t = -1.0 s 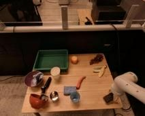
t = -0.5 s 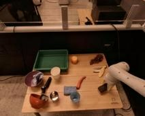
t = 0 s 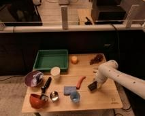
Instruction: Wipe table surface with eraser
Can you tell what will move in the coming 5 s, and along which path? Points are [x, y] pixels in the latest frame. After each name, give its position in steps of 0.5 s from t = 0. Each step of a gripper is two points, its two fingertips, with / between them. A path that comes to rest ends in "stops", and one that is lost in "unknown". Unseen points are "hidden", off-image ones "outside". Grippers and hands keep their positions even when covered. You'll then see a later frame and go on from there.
black eraser: [94, 86] [95, 94] [96, 101] [104, 102] [106, 92] [98, 85] [97, 89] [98, 96] [98, 102] [100, 101] [100, 101]
robot's right gripper: [96, 85]/[92, 80] [89, 91]/[85, 87] [96, 99]/[92, 95] [108, 101]/[104, 96] [110, 90]/[106, 85] [102, 83]/[98, 79] [91, 85]/[87, 81] [90, 95]/[86, 91] [101, 100]/[97, 95] [103, 99]/[99, 94] [103, 99]/[99, 94]

